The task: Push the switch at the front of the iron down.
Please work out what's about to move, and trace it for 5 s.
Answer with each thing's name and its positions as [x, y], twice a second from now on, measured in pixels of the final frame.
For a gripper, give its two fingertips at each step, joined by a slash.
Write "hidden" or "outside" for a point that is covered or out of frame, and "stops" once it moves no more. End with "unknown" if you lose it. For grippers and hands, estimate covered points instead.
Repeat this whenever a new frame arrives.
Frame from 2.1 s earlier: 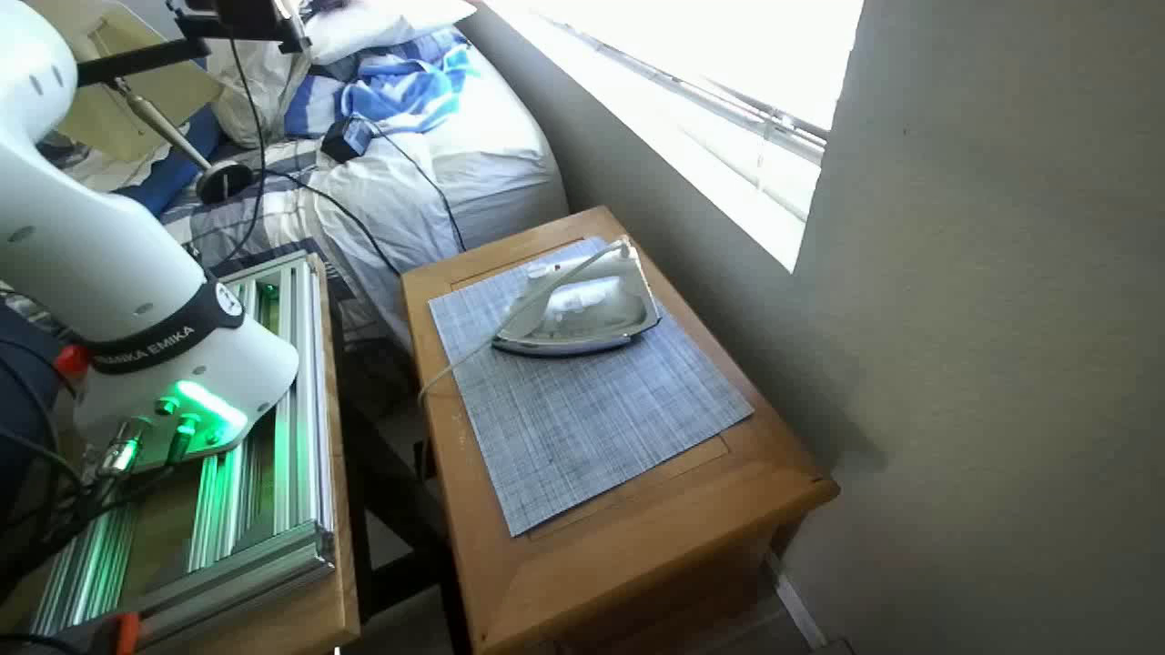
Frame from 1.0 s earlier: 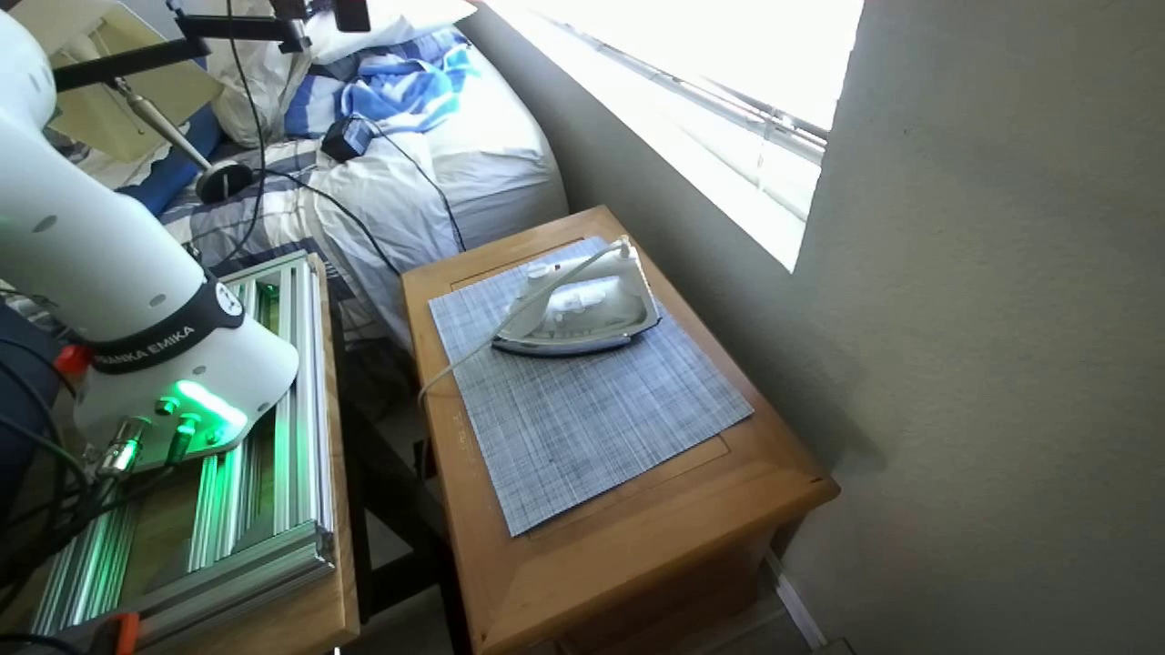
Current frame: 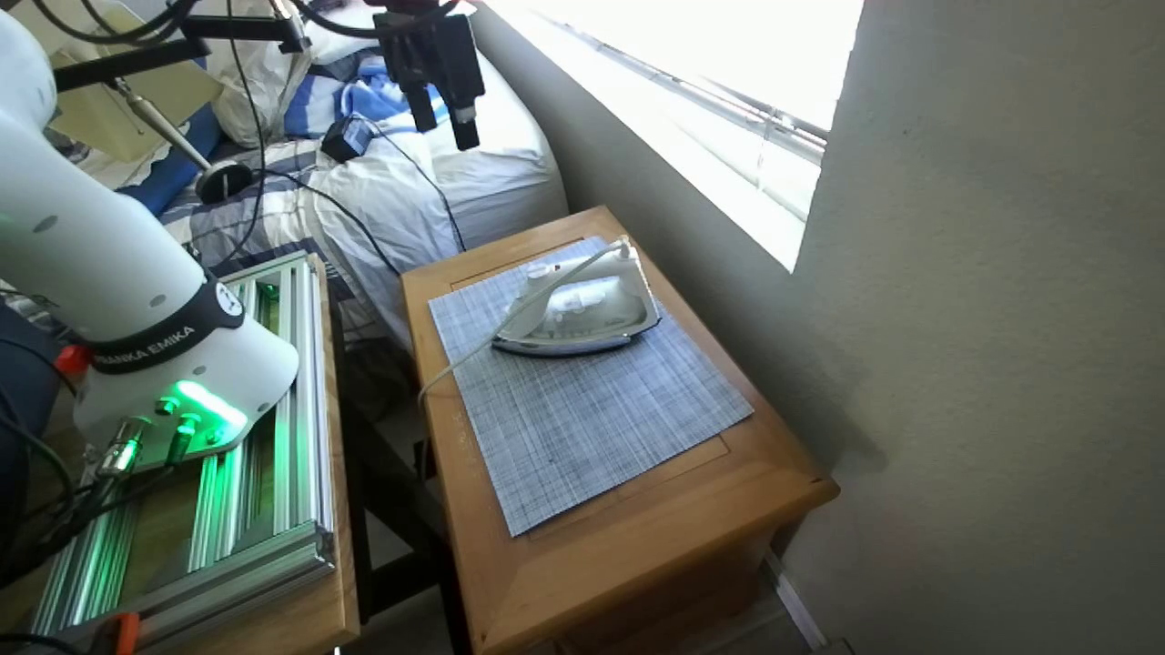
gripper: [470, 146]/[432, 130] [470, 150]/[434, 129] [472, 183]/[449, 146] [481, 229]/[465, 189] [493, 273]/[485, 246] [499, 295]/[498, 290] [504, 301]/[504, 300] [505, 296]/[505, 296] [504, 297]/[504, 296] [502, 305]/[502, 304] [504, 310]/[504, 310]

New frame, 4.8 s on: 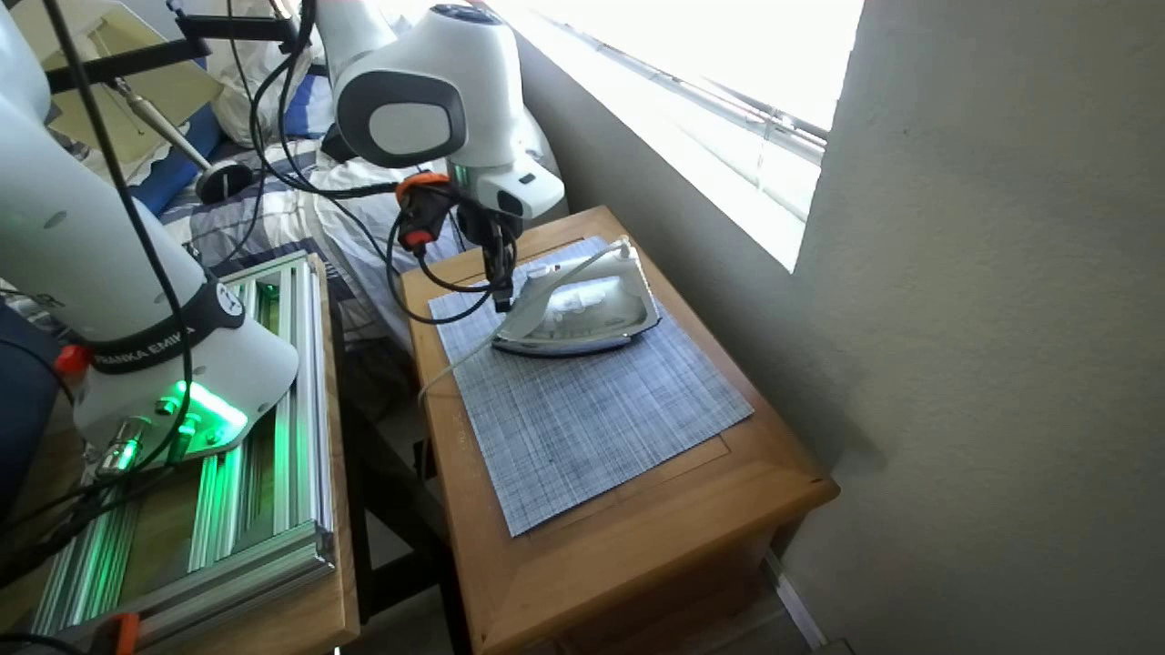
gripper: [503, 309]/[503, 308] [504, 310]/[504, 309] [500, 307]/[500, 306] [499, 309]/[499, 308] [499, 309]/[499, 309] [496, 318]/[496, 317] [501, 318]/[501, 317] [503, 319]/[502, 315] [513, 322]/[506, 297] [524, 314]/[512, 276] [537, 300]/[525, 264]

